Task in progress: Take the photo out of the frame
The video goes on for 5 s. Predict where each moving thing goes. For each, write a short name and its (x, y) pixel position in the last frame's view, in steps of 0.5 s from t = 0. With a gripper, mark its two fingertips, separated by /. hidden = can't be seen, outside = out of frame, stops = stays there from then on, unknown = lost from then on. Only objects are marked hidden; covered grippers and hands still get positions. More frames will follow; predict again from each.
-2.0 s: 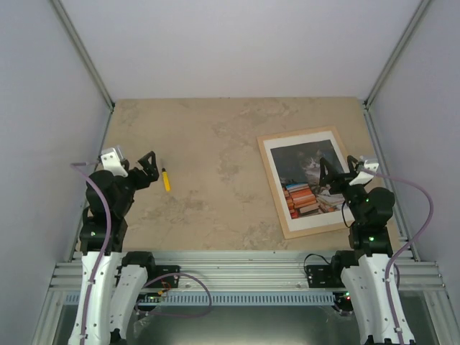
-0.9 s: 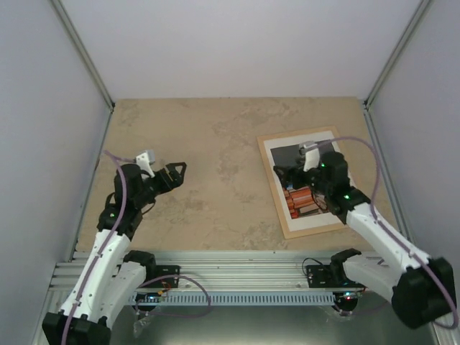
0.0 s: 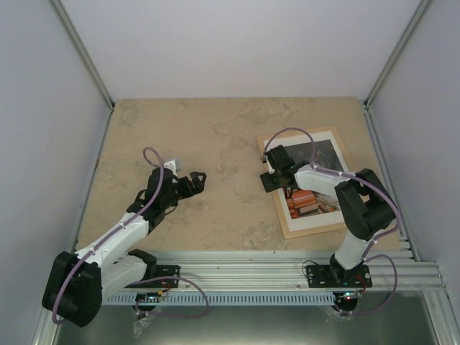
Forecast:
wooden picture frame with cat photo: (309, 180) (306, 178) (288, 172) (270, 167) (270, 167) (270, 167) (260, 168) (246, 168) (241, 169) (237, 169) (233, 168)
robot's left gripper: (185, 181)/(205, 175) (186, 181)/(206, 174) (187, 183)/(206, 176) (185, 182)/(204, 176) (196, 190)/(214, 183) (202, 191)/(220, 184) (203, 184)/(222, 177) (195, 185)/(215, 178) (194, 185)/(209, 181) (195, 186)/(205, 184) (193, 187)/(198, 186)
robot's right gripper: (264, 183)/(278, 177) (266, 179)/(271, 177) (242, 175)/(248, 173) (227, 171)/(238, 167) (294, 160)/(312, 162) (307, 162)/(326, 168) (291, 169)/(309, 173) (276, 179)/(293, 180) (271, 181)/(289, 181) (266, 183)/(284, 181) (263, 185)/(282, 182)

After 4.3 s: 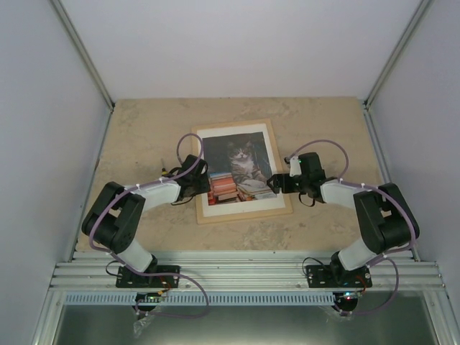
wooden picture frame with cat photo: (238, 169) (234, 168) (230, 167) (227, 167) (228, 167) (230, 168) (231, 169) (232, 165) (234, 151) (240, 131) (259, 143)
robot's left gripper: (195, 185)/(207, 183) (195, 186)/(199, 185) (190, 185)/(195, 184) (184, 181)/(190, 180) (182, 177)/(187, 176) (184, 179)/(189, 178) (184, 180)/(189, 179) (175, 169)/(184, 165) (148, 164)/(162, 155) (164, 169)/(179, 159) (185, 179)/(198, 169)
robot's right gripper: (267, 183)/(285, 181) (264, 184)/(283, 181) (261, 180)/(282, 174) (243, 203)/(261, 185) (230, 229)/(242, 204) (223, 217)/(230, 198) (223, 203)/(224, 198) (230, 197)/(230, 194) (235, 180)/(238, 177) (267, 155)/(271, 154) (279, 165)/(281, 166)

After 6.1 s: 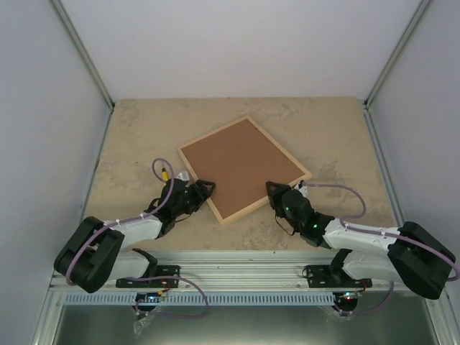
wooden picture frame with cat photo: (241, 166) (238, 170) (234, 173) (234, 173) (236, 172) (239, 171) (239, 175) (243, 177) (241, 181) stops
robot's left gripper: (206, 193)/(214, 184) (207, 192)/(211, 187) (206, 191)/(208, 188) (205, 192)/(207, 189) (206, 191)/(209, 188) (207, 190)/(211, 186) (199, 193)/(209, 189) (198, 189)/(211, 183) (191, 189)/(207, 183) (161, 181)/(181, 168) (150, 190)/(169, 179)
robot's right gripper: (268, 184)/(269, 186) (266, 193)/(272, 202) (270, 195)/(285, 208) (282, 171)/(304, 178) (272, 165)/(293, 168) (268, 171)/(288, 172) (270, 181)/(289, 182) (271, 192)/(290, 193) (272, 200)/(290, 200) (274, 182)/(294, 181) (279, 184)/(300, 183)

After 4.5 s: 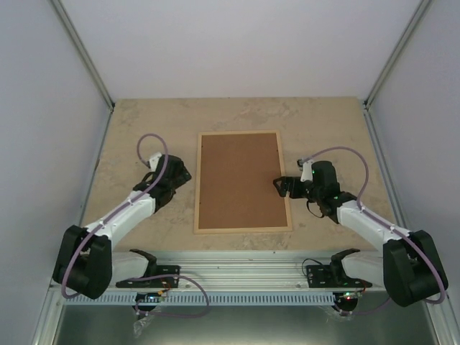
yellow-handled screwdriver: hidden hidden (165, 176) (174, 174) (190, 171) (228, 166) (244, 172) (259, 178) (260, 179) (263, 181) (264, 182)
robot's left gripper: (161, 181)/(182, 169) (150, 190)/(169, 179) (159, 182)/(169, 177) (167, 178)/(170, 177) (189, 172)/(191, 171) (225, 172)/(227, 172) (247, 183)/(250, 184) (254, 183)/(257, 185) (256, 184)/(258, 186) (252, 181)/(261, 188) (255, 181)/(264, 187)
robot's right gripper: (274, 182)/(294, 181) (279, 184)/(300, 184) (282, 181)/(303, 181) (281, 181)/(303, 181) (278, 183)/(298, 182) (270, 185)/(286, 182) (262, 175)/(272, 175) (256, 172)/(262, 174) (256, 173)/(257, 174) (259, 174)/(260, 175) (260, 175)/(260, 177)

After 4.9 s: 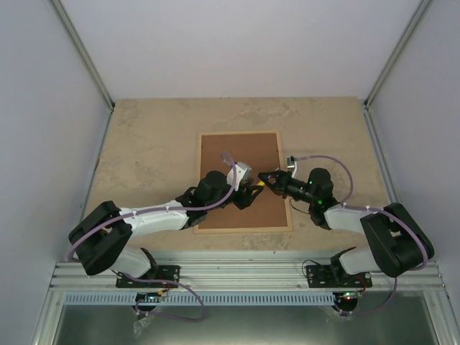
wooden picture frame with cat photo: (241, 181) (241, 181) (241, 181) (241, 181) (241, 181) (241, 181) (237, 192) (233, 198) stops
yellow-handled screwdriver: (264, 182) (264, 181) (264, 180) (253, 173) (241, 165) (240, 164) (243, 166) (244, 164) stops
robot's left gripper: (254, 181)/(263, 187) (258, 182)/(263, 186) (261, 183)/(263, 185) (247, 176)/(250, 178) (237, 164)/(240, 166) (238, 164)/(241, 166) (240, 168)/(243, 170) (240, 165)/(242, 168) stops
robot's right gripper: (259, 175)/(260, 176) (261, 174)/(261, 176) (261, 174)/(261, 176) (267, 158)/(271, 161) (274, 159)/(284, 160) (278, 167)/(286, 167) (270, 170)/(274, 169) (265, 172)/(268, 172) stops

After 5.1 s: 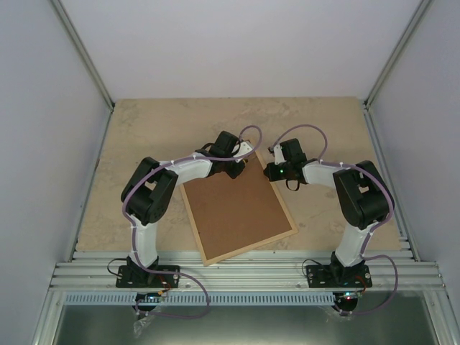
robot's left gripper: (240, 163)/(242, 165) (240, 165)/(243, 167) (239, 164)/(241, 167) (238, 163)/(240, 166) (238, 164)/(240, 166) (238, 163)/(240, 165) (239, 163)/(241, 165) (239, 162)/(241, 164) (240, 155)/(242, 158) (242, 149)/(244, 151) (249, 140)/(251, 143)

